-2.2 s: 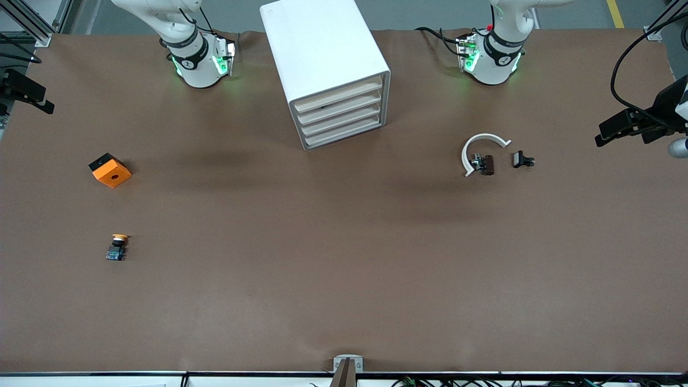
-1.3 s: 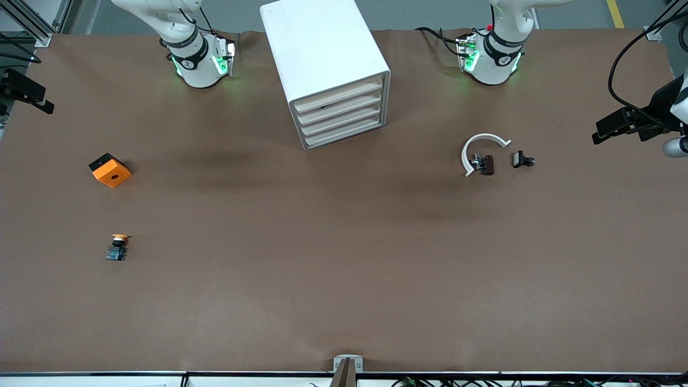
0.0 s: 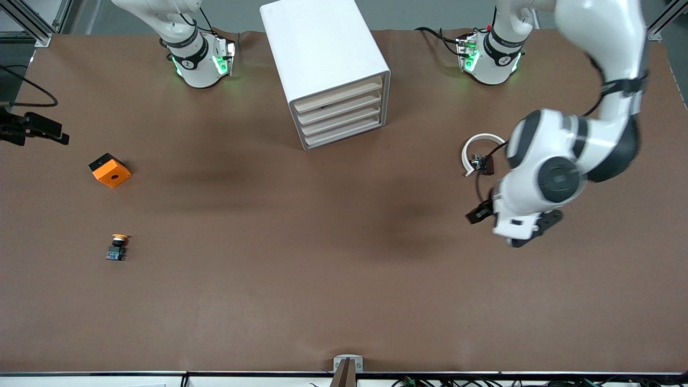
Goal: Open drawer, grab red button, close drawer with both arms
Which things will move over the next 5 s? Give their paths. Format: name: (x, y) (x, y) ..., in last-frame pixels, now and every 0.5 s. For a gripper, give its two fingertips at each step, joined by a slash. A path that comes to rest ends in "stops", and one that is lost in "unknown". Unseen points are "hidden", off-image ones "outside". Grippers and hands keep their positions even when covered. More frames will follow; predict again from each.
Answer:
white drawer: (333, 89) (333, 89) (333, 89) (333, 89) (333, 89) (333, 89) (333, 89) (336, 96) (342, 111) (347, 125) (349, 130)
red push button: hidden hidden hidden hidden hidden hidden hidden (333, 109) (339, 119) (345, 134) (346, 139)
robot's left gripper: (476, 213)/(504, 195) (433, 207)/(452, 182) (405, 188)/(415, 161) (393, 166)/(396, 145) (375, 132)/(378, 115) (370, 110)/(372, 99) (367, 95)/(368, 88) (370, 96)/(370, 94) (381, 118)/(382, 117) (389, 130)/(389, 128) (393, 146)/(397, 133)
robot's right gripper: (25, 141)/(66, 140) (27, 154)/(68, 153) (30, 152)/(70, 156) (36, 153)/(75, 158) (55, 152)/(93, 163) (68, 152)/(104, 164) (87, 150)/(122, 165) (121, 151)/(152, 171) (178, 163)/(205, 185) (231, 162)/(257, 184) (267, 165)/(291, 189)

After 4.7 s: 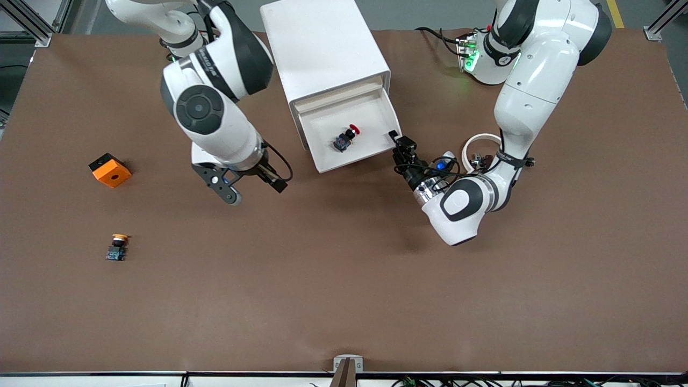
robot's left gripper: (389, 136)/(390, 131) (399, 160)/(407, 139) (408, 174)/(424, 149) (423, 210)/(440, 185) (431, 242)/(448, 218) (436, 264)/(457, 243) (423, 260)/(448, 241) (426, 259)/(451, 240) (429, 255)/(454, 236) (430, 253)/(455, 234) (427, 250)/(452, 232)
robot's right gripper: (254, 161)/(278, 184) (281, 160)/(305, 184) (318, 153)/(342, 174) (327, 144)/(352, 164) (326, 141)/(351, 160) (327, 141)/(351, 159) (328, 137)/(353, 154) (328, 135)/(353, 153) (336, 139)/(347, 148) (328, 137)/(339, 145) (252, 157)/(266, 164)

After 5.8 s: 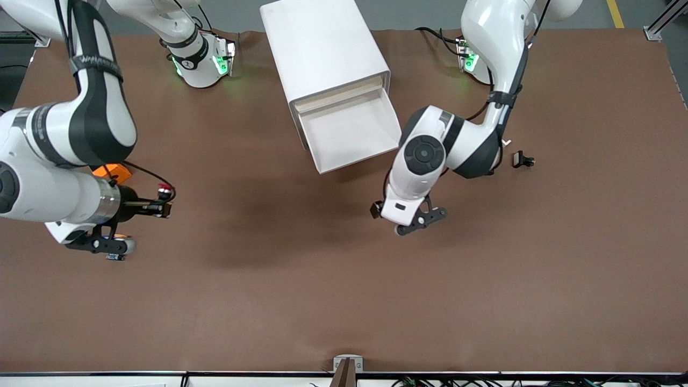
white drawer: (349, 130) (349, 130) (349, 128) (345, 120) (338, 105) (333, 91) stops
red push button: (163, 201) (143, 224) (148, 237) (148, 244) stops
robot's left gripper: (380, 213)/(409, 201) (359, 189)/(388, 180) (345, 175)/(374, 169) (332, 160)/(362, 157) (321, 144)/(350, 143) (311, 125)/(340, 126) (311, 125)/(340, 126) (327, 152)/(357, 150) (381, 197)/(410, 186) (451, 195)/(478, 177) (466, 192)/(493, 173)
robot's right gripper: (151, 210)/(166, 211) (125, 236)/(139, 235) (138, 246)/(151, 245) (136, 252)/(149, 252) (138, 255)/(151, 255) (120, 259)/(150, 260) (112, 247)/(143, 248) (66, 205)/(103, 207) (40, 177)/(80, 180) (36, 173)/(77, 176) (28, 174)/(70, 177)

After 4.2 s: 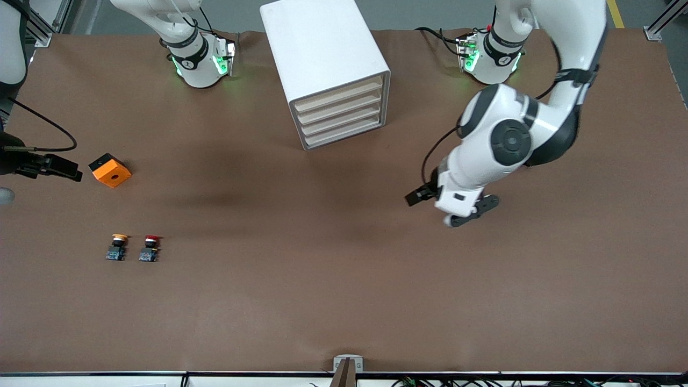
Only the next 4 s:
robot's left gripper: (409, 200)/(437, 186) (460, 193)/(487, 175) (472, 192)/(499, 175) (513, 181)/(544, 172) (558, 160)/(592, 152) (576, 160)/(611, 152) (586, 153)/(622, 145) (599, 144)/(640, 137) (607, 137)/(651, 132)
robot's right gripper: (38, 175)/(79, 177) (36, 173)/(77, 176) (19, 172)/(62, 175) (4, 153)/(50, 157) outside/(35, 134) outside/(46, 117) (3, 104)/(51, 105) (2, 105)/(50, 107) (9, 109)/(55, 109)

